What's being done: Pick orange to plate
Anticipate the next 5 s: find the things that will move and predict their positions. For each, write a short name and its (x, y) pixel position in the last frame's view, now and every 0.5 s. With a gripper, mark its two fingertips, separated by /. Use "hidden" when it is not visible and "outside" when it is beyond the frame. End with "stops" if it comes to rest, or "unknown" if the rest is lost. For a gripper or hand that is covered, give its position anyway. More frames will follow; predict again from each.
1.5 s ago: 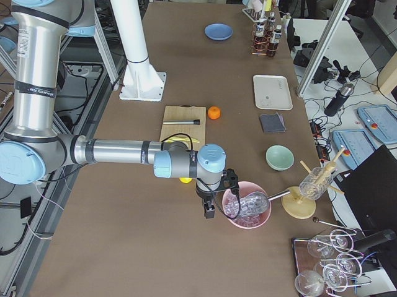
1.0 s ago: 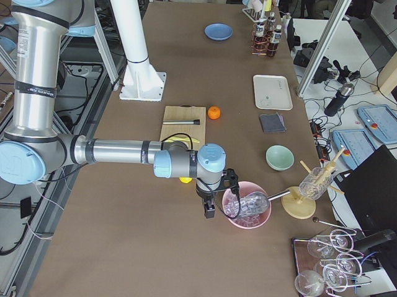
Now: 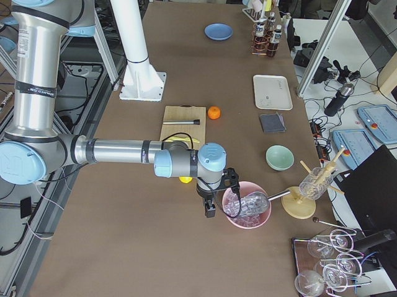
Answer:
robot's left gripper: outside outside outside outside outside (216, 3)/(214, 7) (218, 11)/(216, 15) (220, 18)/(218, 21) (219, 21)/(217, 25) (218, 23)/(216, 26) (217, 24)/(216, 26)
robot's right gripper: (203, 193)/(208, 213) (203, 193)/(208, 213) (202, 193)/(207, 213) (202, 193)/(207, 214) (203, 189)/(208, 210) (203, 185)/(209, 205) (200, 184)/(206, 204) (198, 184)/(203, 205) (194, 187)/(201, 207) stops

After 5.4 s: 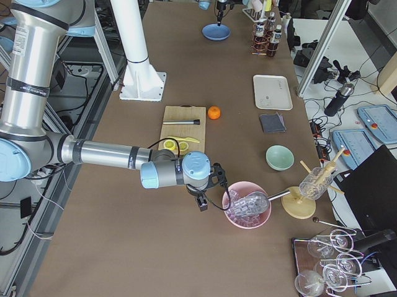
blue plate: (216, 32) (221, 33) (218, 45) (210, 63) (202, 80) (200, 86) stops
orange: (214, 113) (214, 113) (214, 113) (214, 113) (214, 113) (214, 113) (214, 113) (214, 113) (215, 105) (216, 96) (210, 93)
robot's left gripper: (217, 26)/(217, 26) (222, 25)/(222, 25) (218, 37)/(218, 37) (208, 64)/(208, 64) (199, 76)/(199, 77) (199, 75)/(200, 77) (200, 72)/(200, 77) (199, 72)/(200, 77) (199, 72)/(200, 77) (201, 68)/(202, 73) (206, 61)/(205, 66)
robot's right gripper: (194, 185)/(201, 205) (203, 172)/(210, 191) (212, 137)/(217, 154) (215, 111)/(217, 126) (210, 101)/(212, 114) (210, 101)/(211, 114) (211, 103)/(212, 115) (211, 106)/(213, 118) (213, 107)/(215, 117) (215, 93)/(216, 102) (204, 80)/(204, 88)

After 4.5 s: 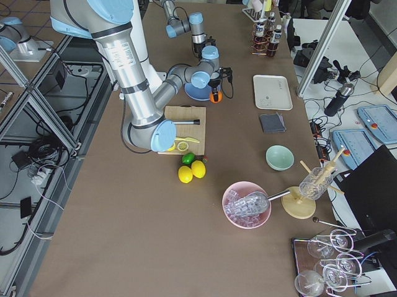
orange: (216, 97) (210, 93) (204, 89) (200, 86) hidden hidden hidden (200, 86) stops
robot's left gripper: (201, 69)/(202, 73) (206, 62)/(205, 67) (207, 59)/(207, 64) (207, 60)/(206, 65) (212, 49)/(213, 55) (219, 27)/(218, 33) (216, 3)/(213, 9) outside stops
robot's right gripper: (215, 93)/(216, 102) (204, 80)/(204, 88) (201, 81)/(201, 89) (200, 81)/(200, 90) (207, 80)/(206, 91) (223, 105)/(225, 118) (221, 160)/(228, 177) (209, 196)/(215, 218) (204, 201)/(208, 224) stops

